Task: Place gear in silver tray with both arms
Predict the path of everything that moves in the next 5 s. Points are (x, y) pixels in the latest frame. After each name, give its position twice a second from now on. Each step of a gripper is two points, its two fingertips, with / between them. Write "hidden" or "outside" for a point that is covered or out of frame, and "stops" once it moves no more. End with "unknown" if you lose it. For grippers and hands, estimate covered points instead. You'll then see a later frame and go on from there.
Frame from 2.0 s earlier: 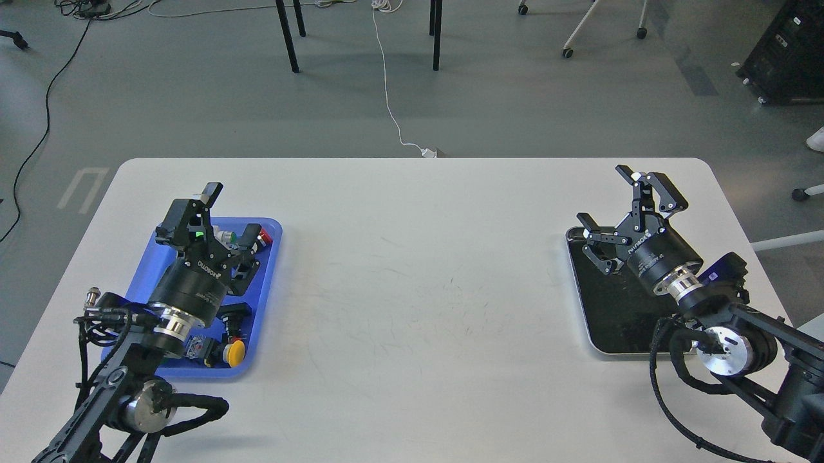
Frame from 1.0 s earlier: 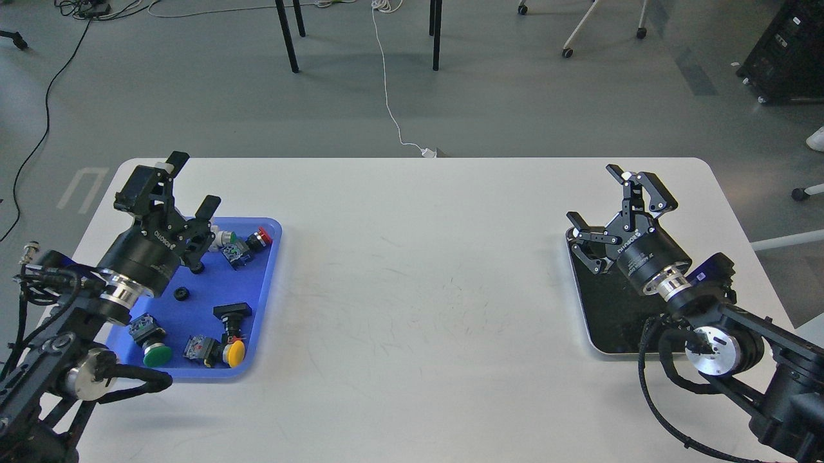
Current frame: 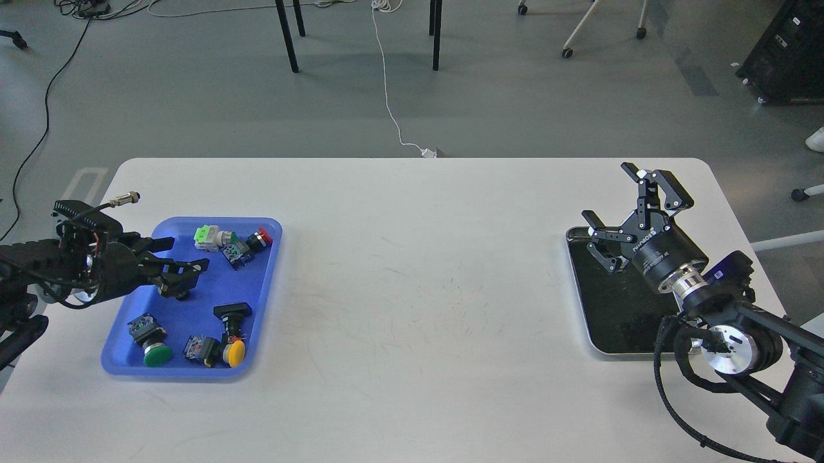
small black gear: (197, 268) (197, 268) (197, 268) (197, 268) (224, 246) (338, 258) (452, 271) (476, 307) (466, 314) (460, 318) (460, 318)
robot's left gripper: (207, 262)/(175, 244) (205, 276)/(177, 261) (207, 274)/(188, 265) (202, 270)/(196, 268) (179, 214)/(173, 210) (307, 198)/(303, 191) (453, 269)/(451, 261) (472, 315)/(470, 308) (469, 332)/(460, 302) (487, 290)/(466, 245) (340, 146)/(344, 182)
robot's right gripper: (624, 165)/(587, 208) (626, 166)/(589, 209) (626, 168)/(589, 211) (626, 170)/(589, 213) (628, 167)/(590, 210) (640, 168)/(602, 211) (668, 166)/(628, 209) (683, 162)/(641, 205) (682, 163)/(641, 206) (682, 162)/(641, 205) (674, 164)/(633, 207)

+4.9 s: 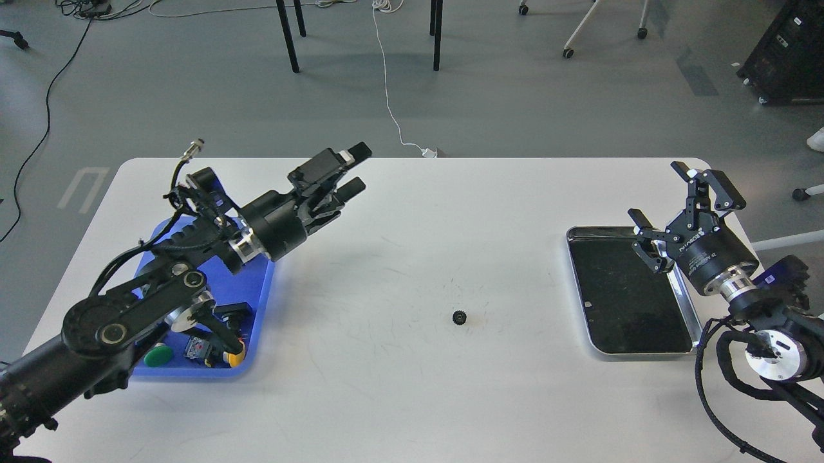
small black gear: (460, 318) (460, 318) (460, 318) (460, 318) (460, 318) (459, 317) (466, 304) (584, 243) (640, 254) (624, 271) hidden
robot's left gripper: (366, 148)/(363, 181) (236, 190)/(260, 227) (202, 176)/(242, 213) stops
robot's right gripper: (675, 164)/(634, 207) (595, 155)/(591, 197) (484, 266)/(517, 248) (467, 317)/(486, 278) (450, 335)/(459, 303) (453, 329)/(457, 315) (462, 324)/(464, 317) (568, 235)/(572, 227) (636, 258)/(641, 250) (619, 275)/(633, 254) (558, 204)/(594, 194)

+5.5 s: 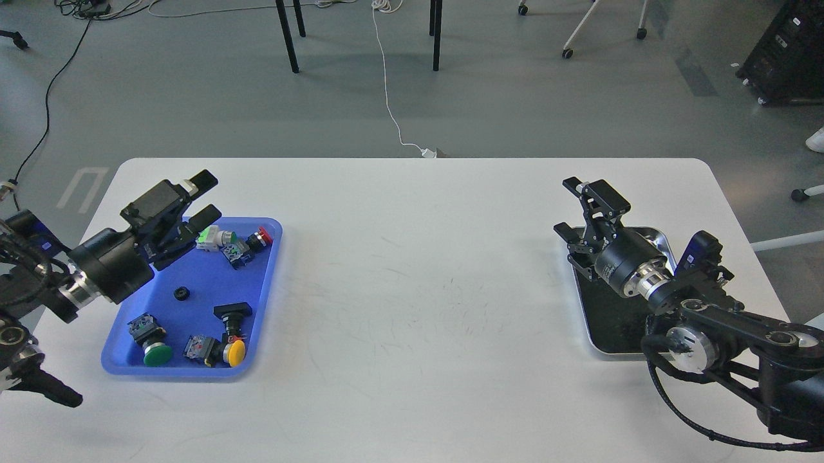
small black gear: (182, 293) (182, 293) (182, 293) (182, 293) (182, 293) (209, 251) (367, 261) (466, 311) (478, 335) (467, 334) (465, 332)
robot's left gripper: (206, 169)/(220, 205) (190, 274)/(151, 252) (202, 286)/(178, 268) (194, 295)/(171, 279) (186, 296)/(179, 291) (200, 260)/(194, 255) (370, 255)/(366, 248) (482, 321)/(479, 312) (484, 344)/(480, 333) (473, 346)/(459, 314) (471, 237)/(440, 211)
robot's right gripper: (565, 180)/(558, 221) (574, 172)/(555, 216) (577, 173)/(558, 218) (575, 177)/(556, 221) (575, 177)/(556, 221) (581, 172)/(561, 217) (601, 160)/(579, 205) (630, 159)/(606, 204) (632, 161)/(608, 206) (632, 161)/(608, 206) (634, 145)/(613, 192)

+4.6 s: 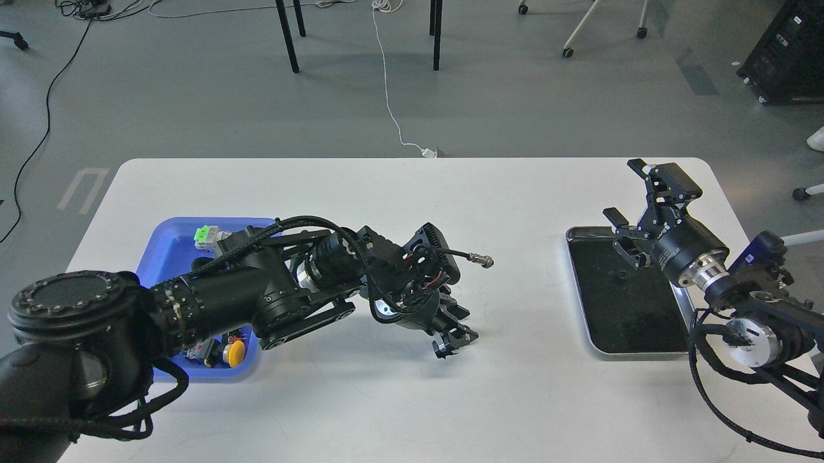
small black gear: (465, 332) (465, 332) (465, 332) (465, 332) (465, 332) (465, 332) (464, 331) (520, 260) (650, 297) (635, 319) (628, 327)
robot's left gripper: (476, 346)/(460, 309) (421, 167)/(393, 172) (176, 100)/(218, 144) (156, 105)/(206, 147) (160, 106)/(210, 147) (160, 107)/(210, 148) (160, 108)/(210, 149) (166, 110)/(215, 151) (177, 111)/(227, 152) (180, 112)/(230, 153) (192, 119)/(240, 159)
robot's right gripper: (632, 162)/(608, 206) (605, 140)/(599, 182) (510, 217)/(543, 200) (463, 315)/(484, 273) (459, 349)/(470, 310) (459, 350)/(465, 325) (463, 341)/(465, 332) (541, 258)/(545, 250) (648, 302)/(655, 293) (624, 322)/(650, 293) (569, 147)/(593, 171)

